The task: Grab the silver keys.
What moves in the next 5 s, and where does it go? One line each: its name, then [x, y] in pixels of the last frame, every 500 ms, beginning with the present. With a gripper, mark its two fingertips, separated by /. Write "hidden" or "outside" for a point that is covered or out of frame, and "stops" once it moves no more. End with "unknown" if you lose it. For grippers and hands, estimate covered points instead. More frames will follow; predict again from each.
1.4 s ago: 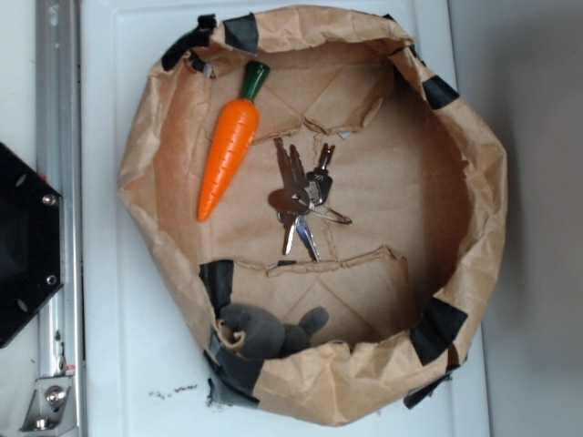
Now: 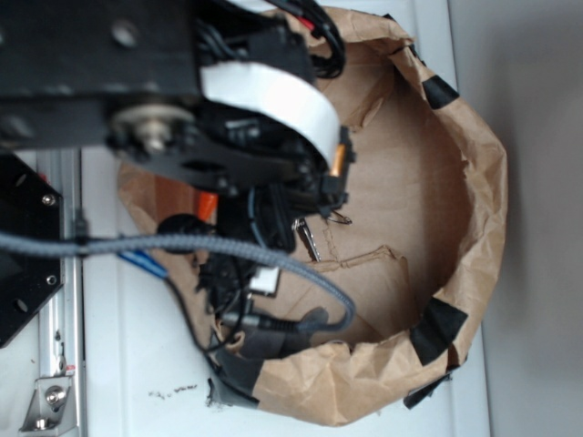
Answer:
silver keys: [303, 197] hidden hidden hidden hidden [303, 197] [303, 197] [302, 197] hidden hidden [324, 209]
robot's right gripper: [284, 142]/[269, 247] [289, 136]/[275, 238] [290, 136]/[276, 238] [323, 166]/[304, 248] [320, 173]/[294, 249] [316, 155]/[294, 231] [318, 169]/[302, 229] [305, 190]/[299, 214] [305, 188]/[300, 208] [328, 199]/[326, 223] [315, 209]/[314, 234]

